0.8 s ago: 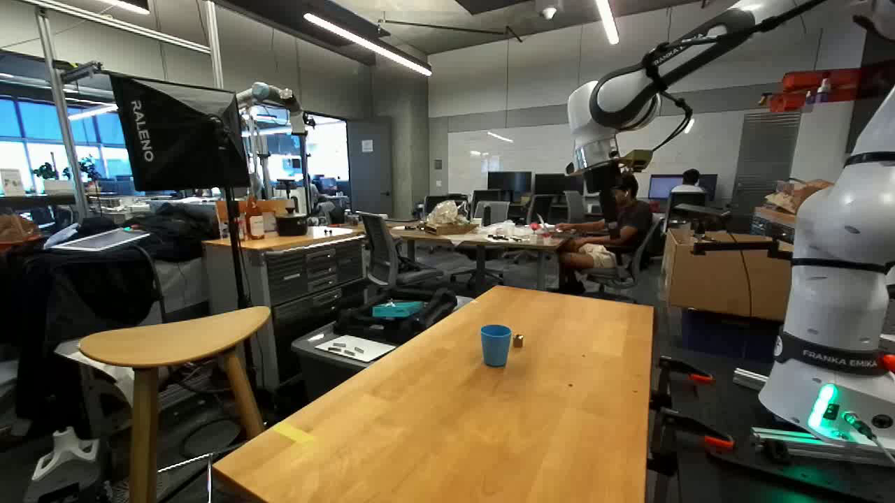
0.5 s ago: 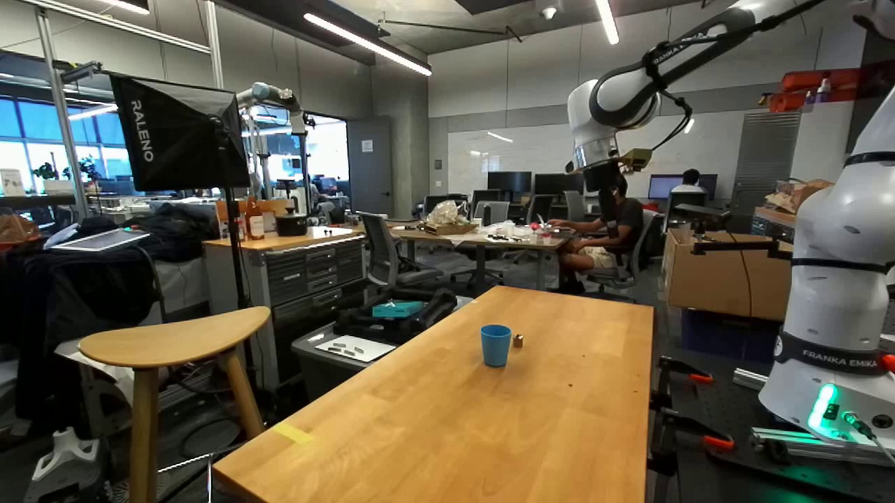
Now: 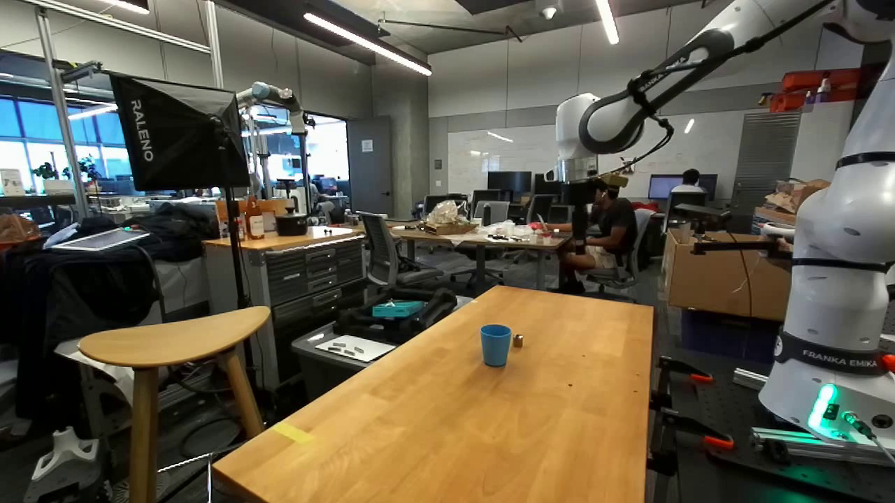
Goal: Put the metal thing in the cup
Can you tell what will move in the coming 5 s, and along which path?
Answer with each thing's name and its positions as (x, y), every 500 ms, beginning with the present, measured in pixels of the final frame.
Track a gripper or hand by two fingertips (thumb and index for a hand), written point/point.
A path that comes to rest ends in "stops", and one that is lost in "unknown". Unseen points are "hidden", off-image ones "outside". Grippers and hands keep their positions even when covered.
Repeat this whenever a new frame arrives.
small metal piece: (517, 341) (517, 341) (517, 341) (517, 341) (517, 341) (518, 341) (519, 341) (518, 340) (515, 339) (507, 328) (498, 312)
human hand: (773, 239)/(765, 245) (753, 247)/(744, 254) (733, 254)/(723, 264) (730, 263)/(720, 272) (725, 269)/(714, 277) (724, 270)/(713, 278) (724, 270)/(713, 278) (728, 263)/(717, 271) (737, 248)/(727, 256) (745, 236)/(735, 242) (750, 232)/(738, 236)
gripper: (582, 246)/(581, 254) (554, 286)/(549, 299) (539, 309)/(531, 322) (533, 316)/(522, 329) (530, 328)/(519, 341) (528, 336)/(516, 350) (528, 329)/(515, 343) (524, 339)/(517, 348) (521, 341)/(516, 346) (509, 326)/(504, 330) (501, 313)/(496, 316)

